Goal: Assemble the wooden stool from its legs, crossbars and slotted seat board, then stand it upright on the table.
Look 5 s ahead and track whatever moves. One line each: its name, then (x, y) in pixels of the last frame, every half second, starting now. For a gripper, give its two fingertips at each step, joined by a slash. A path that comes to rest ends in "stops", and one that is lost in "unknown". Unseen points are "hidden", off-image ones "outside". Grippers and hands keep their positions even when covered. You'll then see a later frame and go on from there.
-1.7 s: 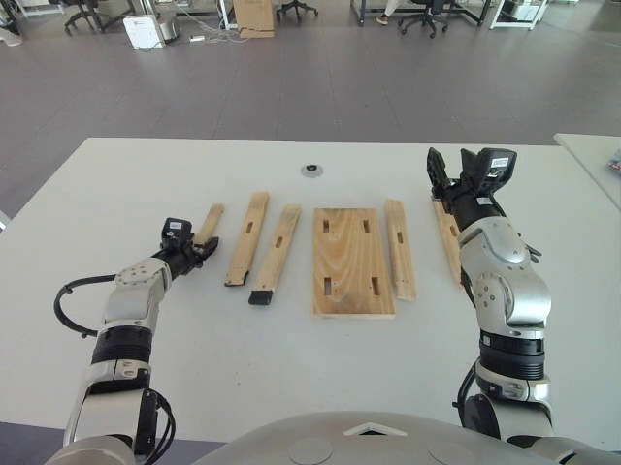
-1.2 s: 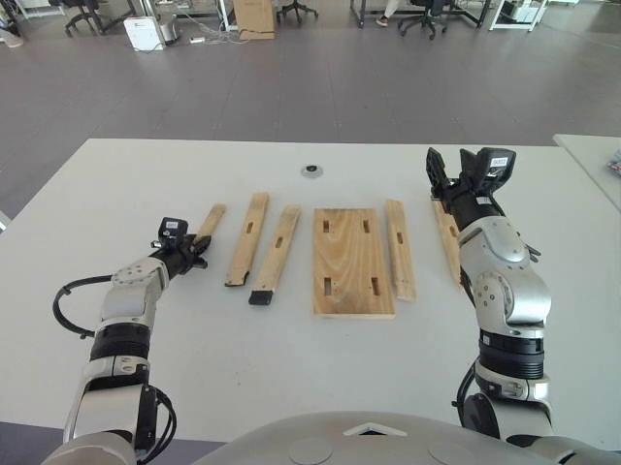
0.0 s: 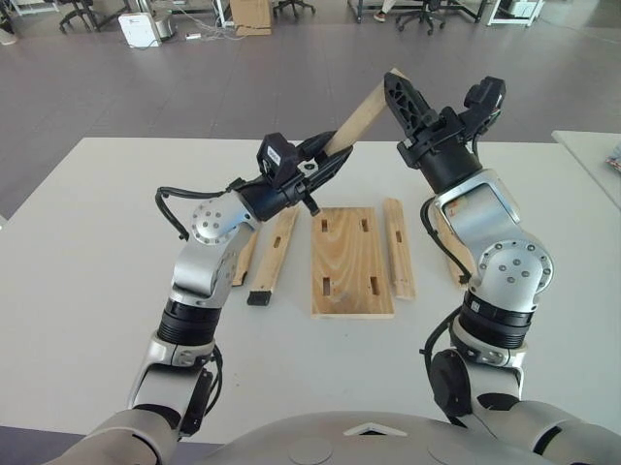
short wooden crossbar: (358, 115) (407, 131) (441, 153) (422, 195) (420, 216) (429, 218) (436, 217) (438, 216) (441, 192) (453, 98) (421, 133)
slotted wooden leg: (399, 248) (399, 248) (399, 248) (400, 248) (406, 250) (415, 252) (421, 250) (423, 246) (425, 224) (385, 135) (350, 182)
left gripper: (337, 132)/(353, 146) (299, 147)/(317, 159) (268, 160)/(288, 169) (264, 160)/(285, 168) (259, 157)/(279, 166) (256, 154)/(277, 163) (259, 154)/(279, 163) (260, 156)/(281, 165) (253, 150)/(274, 159) (285, 120)/(296, 122) (309, 138)/(319, 140)
right gripper: (386, 74)/(403, 78) (428, 92)/(445, 95) (457, 117)/(474, 119) (435, 162)/(449, 164) (426, 187)/(439, 188) (422, 203)/(440, 203) (417, 225)/(443, 226) (417, 246)/(443, 246) (416, 239)/(441, 241) (388, 179)/(411, 170) (369, 229)/(387, 208)

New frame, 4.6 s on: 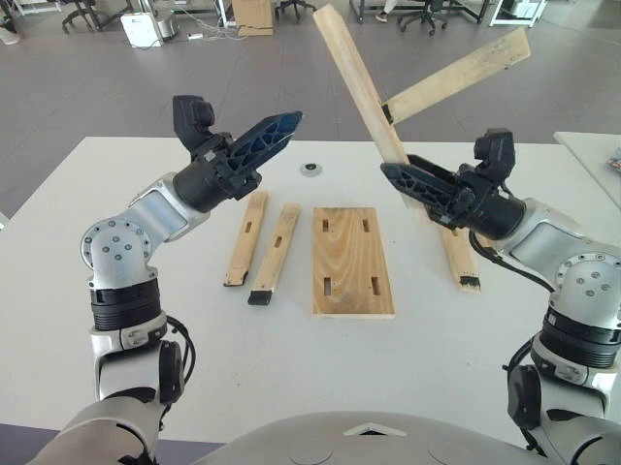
short wooden crossbar: (456, 78) (412, 147) (384, 184) (356, 220) (345, 246) (355, 250) (354, 251) (353, 251) (361, 248) (376, 248) (378, 252)
slotted wooden leg: (376, 115) (343, 199) (319, 218) (294, 237) (285, 248) (295, 248) (295, 247) (294, 247) (305, 244) (322, 241) (325, 243)
left gripper: (294, 113)/(303, 113) (312, 144)/(323, 146) (298, 168)/(306, 179) (283, 192)/(290, 212) (282, 209)/(286, 236) (295, 214)/(297, 243) (294, 215)/(295, 244) (294, 216)/(294, 245) (307, 214)/(307, 241) (328, 212)/(329, 239) (306, 231)/(318, 255)
right gripper: (380, 167)/(404, 155) (367, 244)/(382, 221) (377, 248)/(393, 231) (387, 252)/(403, 240) (393, 255)/(409, 246) (392, 255)/(408, 246) (390, 256)/(405, 245) (387, 256)/(402, 246) (385, 267)/(402, 259) (385, 285)/(403, 277) (379, 284)/(398, 276)

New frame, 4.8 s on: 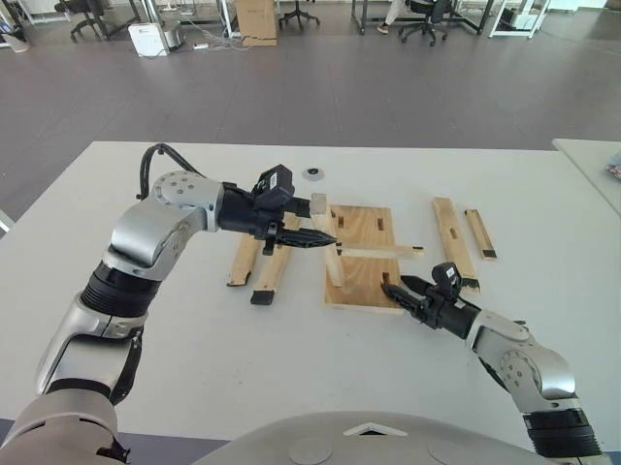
short wooden crossbar: (380, 251) (374, 253) (374, 253) (374, 253) (374, 253) (374, 253) (374, 253) (374, 253) (374, 253) (372, 253) (366, 252)
slotted wooden leg: (328, 241) (321, 245) (321, 245) (321, 245) (321, 245) (321, 245) (321, 245) (321, 245) (321, 245) (320, 244) (314, 241)
slotted wooden leg with black tip: (275, 254) (275, 254) (270, 248) (274, 219) (281, 37) (342, 62) (402, 87) (445, 81) (464, 127) (477, 220) (457, 238)
left gripper: (335, 213)/(337, 240) (264, 259)/(289, 278) (255, 273)/(281, 280) (253, 237)/(273, 246) (249, 74)/(268, 84) (278, 102)/(296, 118) (308, 130)/(325, 152) (296, 112)/(310, 128) (251, 104)/(264, 111) (230, 140)/(249, 148) (242, 145)/(259, 154)
right gripper: (381, 285)/(400, 276) (376, 283)/(396, 275) (375, 283)/(394, 275) (378, 274)/(400, 269) (458, 185)/(480, 178) (468, 123)/(474, 120) (478, 61)/(468, 63) (492, 12)/(474, 14) (491, 85)/(483, 75) (476, 203)/(477, 179) (459, 223)/(458, 198)

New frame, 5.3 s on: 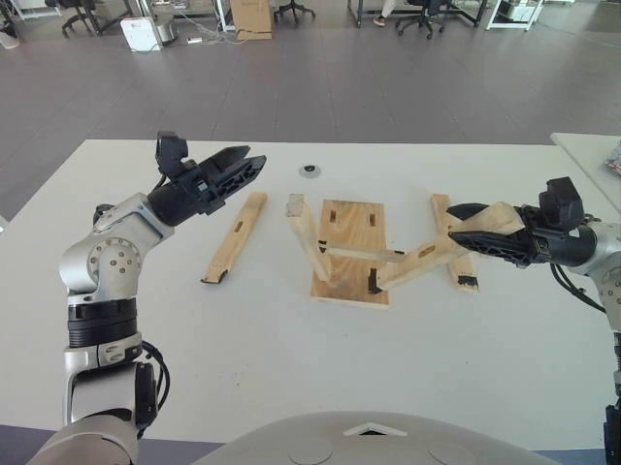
short wooden crossbar: (362, 252) (354, 251) (347, 250) (341, 249) (341, 247) (328, 239) (334, 240) (326, 239) (323, 236) (322, 233) (321, 229)
slotted wooden leg: (310, 239) (303, 240) (295, 241) (289, 241) (290, 240) (276, 233) (284, 231) (276, 227) (272, 225) stops
slotted wooden leg with black tip: (445, 248) (435, 242) (424, 236) (415, 231) (411, 231) (395, 219) (401, 228) (393, 231) (389, 231) stops
slotted wooden seat board: (351, 253) (347, 253) (343, 253) (339, 253) (337, 251) (334, 246) (332, 247) (326, 245) stops
left gripper: (249, 147)/(266, 157) (262, 185)/(279, 199) (274, 223)/(291, 241) (283, 254)/(301, 275) (282, 253)/(299, 273) (275, 250)/(295, 269) (279, 249)/(296, 269) (289, 272)/(303, 286) (303, 271)/(317, 280) (321, 255)/(334, 259) (338, 239)/(352, 238)
right gripper: (448, 234)/(446, 209) (433, 230)/(431, 204) (418, 225)/(415, 200) (406, 223)/(403, 197) (400, 223)/(399, 198) (373, 209)/(374, 185) (385, 220)/(387, 198) (377, 223)/(379, 200) (373, 224)/(376, 200) stops

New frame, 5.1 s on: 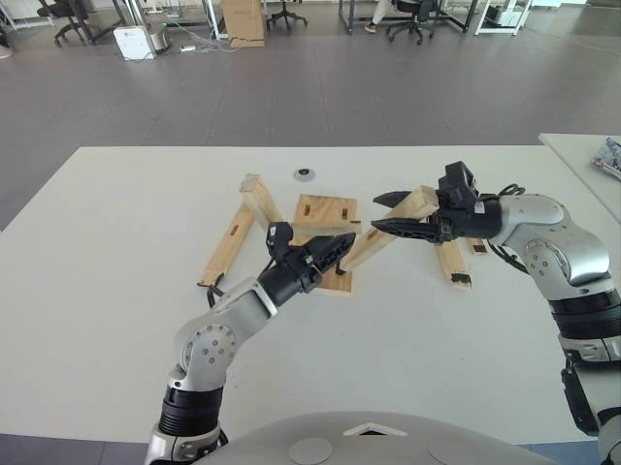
short wooden crossbar: (321, 229) (305, 223) (305, 221) (314, 221) (320, 220) (324, 216) (332, 212) (344, 204) (346, 202) (342, 205) (341, 207)
slotted wooden leg: (271, 221) (254, 221) (253, 221) (263, 220) (270, 217) (275, 216) (285, 217) (300, 214) (303, 213) (298, 212) (297, 210)
slotted wooden leg with black tip: (387, 230) (367, 224) (358, 220) (362, 222) (368, 224) (370, 217) (377, 209) (384, 197) (385, 194) stops
slotted wooden seat board: (321, 244) (308, 241) (305, 240) (310, 240) (312, 238) (317, 235) (323, 232) (326, 229) (325, 227) stops
left gripper: (342, 235)/(355, 233) (343, 227)/(357, 225) (335, 228)/(351, 227) (315, 250)/(335, 250) (281, 297)/(301, 299) (267, 268)/(283, 272) (248, 243)/(264, 249) (239, 234)/(256, 241) (238, 235)/(255, 241) (243, 240)/(261, 246) (249, 245)/(267, 251)
right gripper: (371, 223)/(373, 200) (350, 220)/(350, 197) (340, 222)/(337, 198) (343, 228)/(341, 203) (353, 236)/(351, 205) (358, 200)/(361, 166) (372, 177)/(380, 143) (368, 112)/(394, 59) (343, 168)/(357, 127) (340, 206)/(350, 171) (389, 137)/(416, 114)

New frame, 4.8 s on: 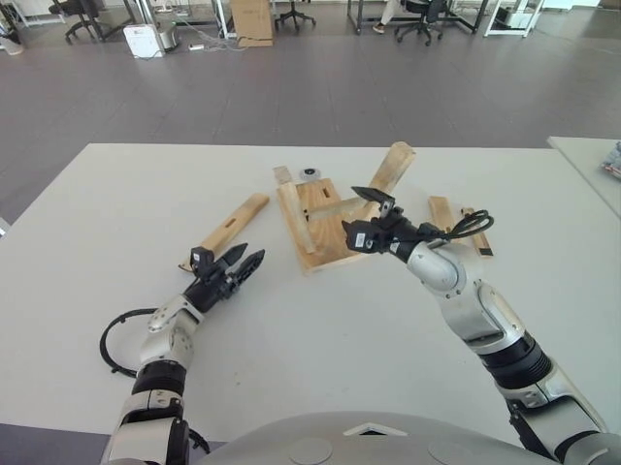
short wooden crossbar: (339, 207) (343, 207) (327, 210) (336, 211) (364, 206) (362, 207) (353, 210) (343, 213) stops
slotted wooden leg: (295, 211) (300, 209) (282, 210) (293, 209) (342, 221) (361, 220) (373, 216) (386, 212) stops
slotted wooden leg with black tip: (380, 191) (385, 192) (372, 195) (380, 197) (397, 193) (374, 193) (341, 195) (307, 196) (300, 201) stops
slotted wooden seat board: (320, 225) (326, 224) (317, 224) (324, 225) (327, 242) (326, 259) (326, 277) (325, 295) (331, 301) stops
left gripper: (247, 243)/(265, 250) (250, 249)/(270, 254) (226, 189)/(262, 192) (250, 197)/(283, 202) (301, 202)/(333, 217) (302, 217)/(329, 236) (289, 235)/(311, 257) (277, 252)/(294, 278) (258, 260)/(278, 284) (254, 267)/(272, 281) (253, 275)/(270, 276)
right gripper: (342, 221)/(351, 187) (460, 12)/(514, 5) (388, 186)/(408, 136) (393, 191)/(417, 144) (408, 192)/(435, 150) (400, 209)/(425, 171) (388, 230)/(408, 195) (375, 251)/(391, 220) (440, 220)/(465, 202) (463, 221)/(485, 213) (472, 233)/(486, 234)

